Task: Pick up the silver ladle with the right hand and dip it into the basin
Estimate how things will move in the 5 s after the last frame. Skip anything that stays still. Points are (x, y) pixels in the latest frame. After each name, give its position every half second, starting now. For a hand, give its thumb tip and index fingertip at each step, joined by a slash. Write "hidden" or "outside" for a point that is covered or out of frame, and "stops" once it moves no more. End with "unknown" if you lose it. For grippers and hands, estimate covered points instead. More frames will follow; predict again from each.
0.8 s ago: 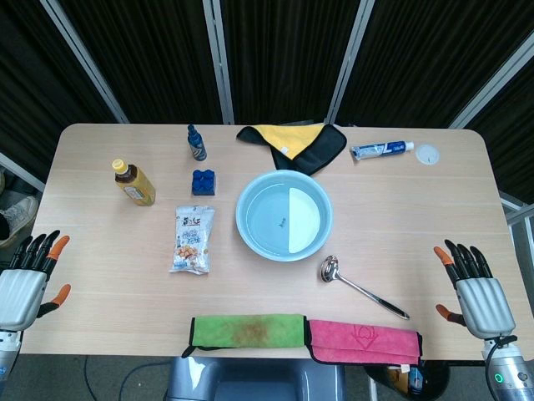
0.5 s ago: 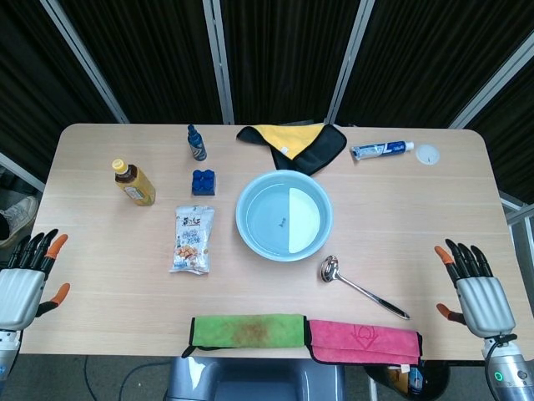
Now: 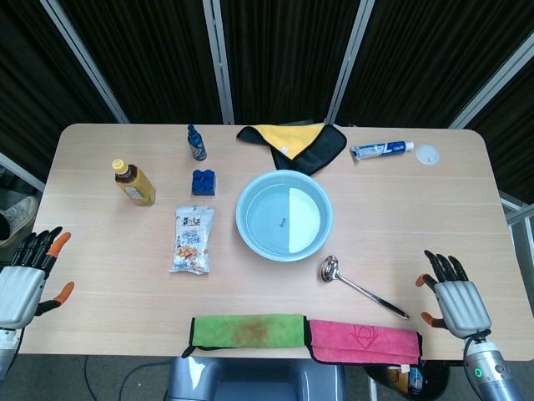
silver ladle with black handle: (362, 289) (362, 289) (362, 289) (362, 289) (362, 289) (362, 289) (361, 296) (360, 299) (365, 296) (372, 285) (379, 268)
right robot hand: (423, 315)/(418, 284) (400, 312)/(396, 295) (388, 310)/(383, 292) (377, 307)/(373, 289) (374, 305)/(370, 288) (375, 303)/(372, 288) (373, 301)/(371, 291) (374, 298)/(373, 291) (383, 295)/(382, 289) (394, 287)/(393, 280) (402, 271)/(401, 264)

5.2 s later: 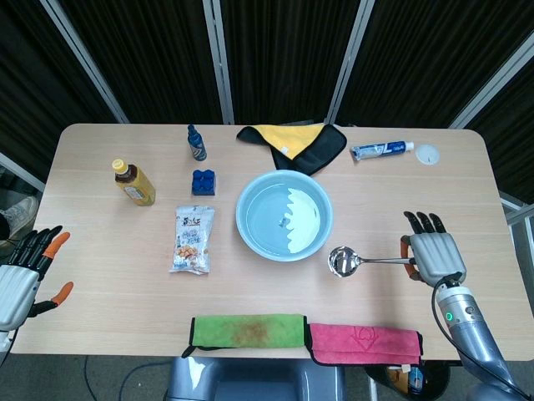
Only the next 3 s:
silver ladle with black handle: (382, 261) (355, 244) (324, 233) (312, 237) (306, 238) (306, 230) (307, 227)
left robot hand: (71, 284)/(68, 234) (63, 279)/(57, 229) (53, 272)/(42, 221) (50, 271)/(39, 219) (48, 271)/(37, 219) (42, 273)/(28, 220) (40, 273)/(26, 221)
right robot hand: (406, 264)/(405, 257) (379, 246)/(377, 239) (344, 231)/(342, 226) (333, 234)/(331, 229) (327, 238)/(325, 233) (322, 234)/(321, 229) (322, 230)/(320, 225)

